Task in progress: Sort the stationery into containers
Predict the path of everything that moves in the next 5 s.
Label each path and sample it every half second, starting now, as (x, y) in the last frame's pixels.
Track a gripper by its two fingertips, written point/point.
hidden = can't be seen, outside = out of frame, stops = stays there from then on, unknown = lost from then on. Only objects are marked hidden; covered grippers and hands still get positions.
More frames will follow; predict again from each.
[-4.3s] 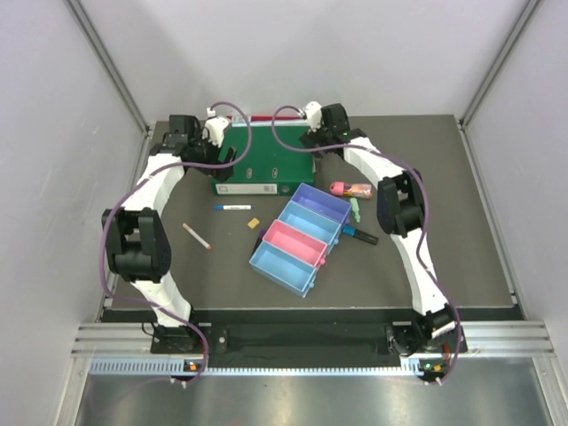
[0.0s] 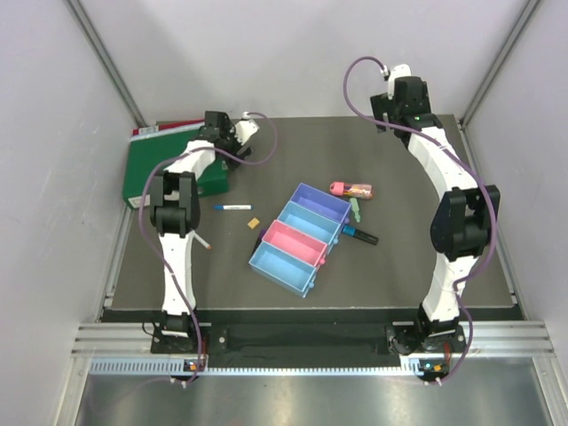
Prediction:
blue, pink and purple four-bin organizer: (300, 240) (300, 240) (300, 240) (300, 240) (300, 240) (300, 240) (300, 240) (300, 240) (301, 238) (297, 231) (292, 223)
robot's left gripper: (223, 146)/(238, 163) (220, 157)/(232, 177) (217, 158)/(230, 179) (262, 142)/(277, 163) (224, 159)/(246, 182) (198, 180)/(225, 204) (196, 182)/(222, 206) (197, 181)/(222, 206) (197, 179)/(222, 204) (199, 177)/(224, 202) (201, 176)/(225, 201)
robot's right gripper: (385, 120)/(416, 112) (381, 120)/(413, 111) (380, 120)/(412, 110) (356, 149)/(382, 132) (325, 193)/(339, 167) (306, 224)/(317, 196) (304, 216)/(313, 196) (306, 209)/(311, 200) (305, 210)/(307, 207) (299, 203)/(300, 203) (294, 196)/(294, 195)

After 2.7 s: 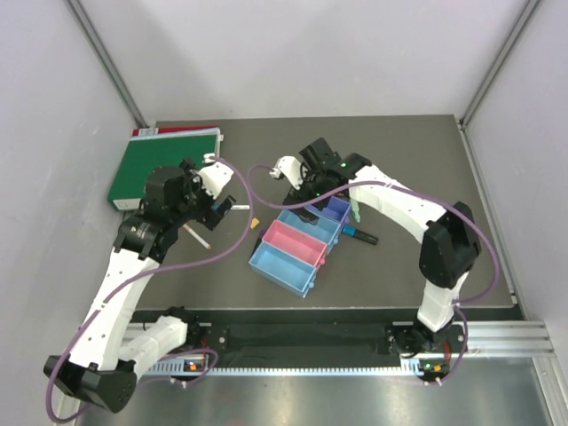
blue, pink and purple four-bin organizer: (300, 240) (300, 240) (300, 240) (300, 236) (294, 227) (291, 220) (287, 212) (291, 197) (301, 182) (309, 176) (314, 174)
clear crayon tube with pink cap: hidden hidden hidden hidden hidden hidden hidden (353, 191) (361, 191) (363, 193) (363, 197)
black highlighter with purple cap: (260, 242) (260, 242) (260, 242) (259, 242) (254, 243) (249, 242) (244, 241) (237, 237) stops
small yellow eraser: (254, 223) (254, 223) (254, 223) (254, 223) (253, 223) (250, 222) (248, 220) hidden (243, 201) stops
robot's left gripper: (197, 182)/(223, 206) (195, 181)/(222, 206) (197, 180)/(222, 204) (198, 178)/(223, 203) (200, 176)/(224, 201) (201, 175)/(225, 200) (202, 173)/(226, 198) (202, 173)/(226, 198) (206, 171)/(229, 196) (207, 169)/(230, 194) (211, 168)/(233, 192)
robot's right gripper: (304, 220)/(316, 193) (305, 214)/(312, 198) (306, 210)/(311, 201) (304, 208)/(304, 208) (297, 200)/(297, 200) (292, 193)/(292, 192) (288, 187)/(288, 186) (293, 171)/(294, 170) (311, 158)/(311, 157) (323, 152)/(324, 152) (332, 152)/(332, 152)

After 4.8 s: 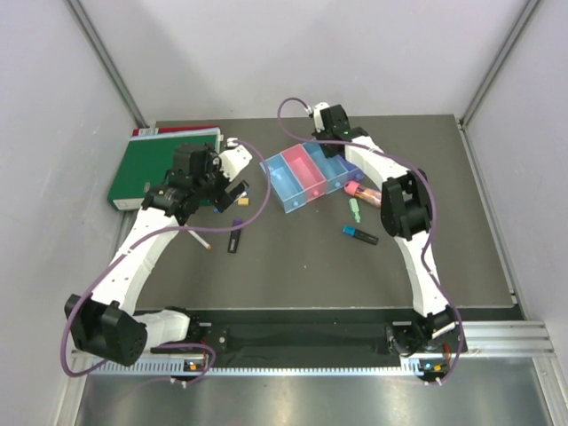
blue, pink and purple four-bin organizer: (312, 174) (317, 174) (313, 181) (309, 186) stops
clear crayon tube with pink cap: (365, 193) (361, 201) (355, 212) (352, 219) stops
small pale green highlighter: (355, 210) (352, 216) (349, 223) (347, 230) stops
robot's left gripper: (209, 169)/(232, 193) (212, 167)/(235, 192) (214, 168)/(237, 192) (215, 168)/(237, 192) (215, 168)/(237, 192) (216, 167)/(238, 191) (216, 166)/(238, 191) (211, 171)/(233, 198) (203, 179)/(225, 207) (199, 174)/(221, 202) (200, 173)/(222, 201)
robot's right gripper: (330, 150)/(330, 150) (335, 156)/(336, 156) (333, 166)/(334, 166) (329, 176)/(329, 176) (331, 176)/(332, 176) (330, 180)/(337, 180) (313, 171)/(340, 162) (343, 185)/(359, 159) (374, 234)/(378, 207) (371, 234)/(373, 211) (369, 235)/(371, 215)

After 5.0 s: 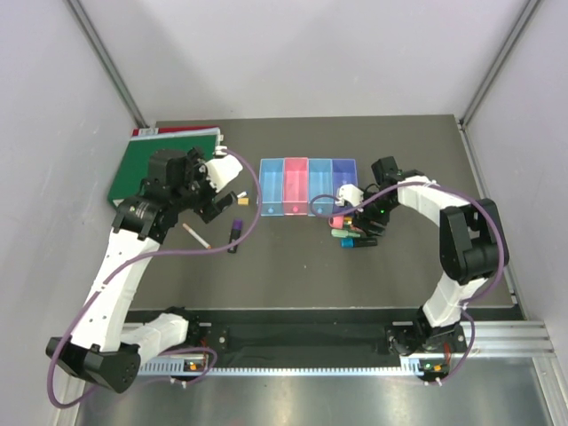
clear crayon tube with pink cap: (352, 223) (352, 222) (358, 215) (357, 203) (353, 192) (330, 196) (319, 196) (315, 193) (314, 194) stops
robot's left gripper: (200, 173)/(222, 201) (200, 173)/(222, 201) (212, 183)/(233, 211) (249, 198)/(264, 223) (274, 191)/(282, 215) (287, 190)/(290, 216) (297, 191)/(297, 217) (303, 187)/(301, 213) (310, 186)/(306, 210) (311, 189)/(308, 209) (310, 191)/(308, 206)
robot's right gripper: (369, 235)/(370, 215) (368, 232)/(369, 220) (375, 226)/(377, 211) (379, 213)/(383, 197) (372, 206)/(377, 189) (350, 209)/(354, 191) (340, 201)/(344, 184) (335, 198)/(340, 182) (332, 201)/(336, 185) stops

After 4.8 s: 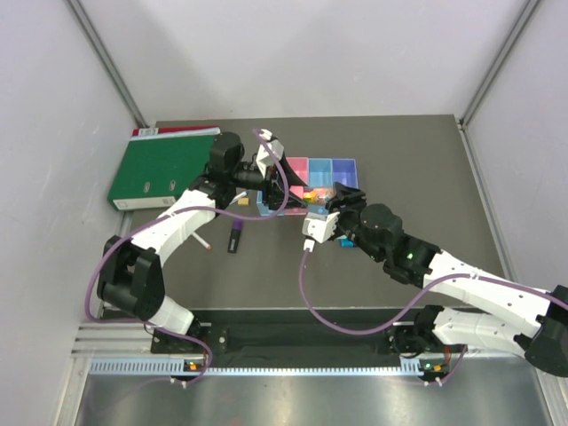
clear crayon tube with pink cap: (311, 195) (312, 198) (312, 198) (299, 187) (294, 176) (291, 169) (294, 169) (295, 173) (295, 178) stops
robot's left gripper: (310, 191)/(308, 205) (309, 194)/(307, 208) (302, 192)/(302, 205) (290, 182)/(292, 196) (283, 165)/(284, 180) (279, 158)/(275, 171) (285, 153)/(278, 166) (289, 154)/(281, 165) (289, 160)/(281, 170) (292, 163)/(283, 173) (299, 155)/(284, 172)
robot's right gripper: (331, 199)/(335, 184) (329, 205)/(336, 178) (331, 202)/(342, 171) (336, 196)/(350, 165) (358, 174)/(377, 145) (378, 158)/(402, 131) (387, 158)/(413, 132) (392, 159)/(419, 133) (392, 159)/(420, 134) stops

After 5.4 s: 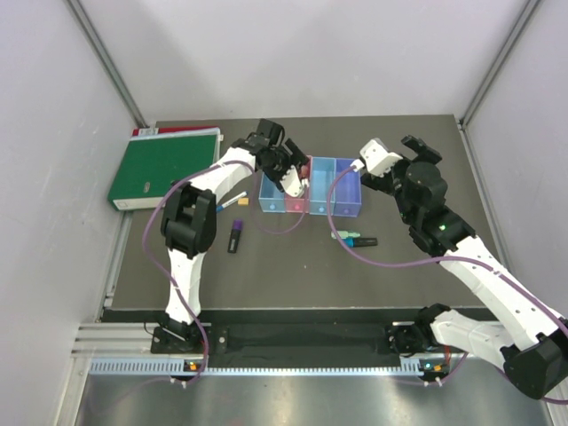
robot's left gripper: (300, 154)/(286, 172) (304, 155)/(291, 174) (303, 149)/(293, 170) (281, 149)/(284, 175) (259, 155)/(275, 181) (244, 164)/(264, 191) (241, 167)/(262, 195) (241, 168)/(262, 196) (236, 169)/(258, 198) (234, 170)/(256, 199) (230, 175)/(252, 204)
robot's right gripper: (391, 164)/(420, 139) (392, 165)/(421, 140) (391, 168)/(420, 143) (385, 164)/(416, 140) (394, 162)/(428, 141) (391, 193)/(420, 167) (397, 191)/(426, 164) (397, 193)/(426, 166) (390, 212)/(409, 180) (388, 221)/(399, 187) (376, 242)/(376, 212)

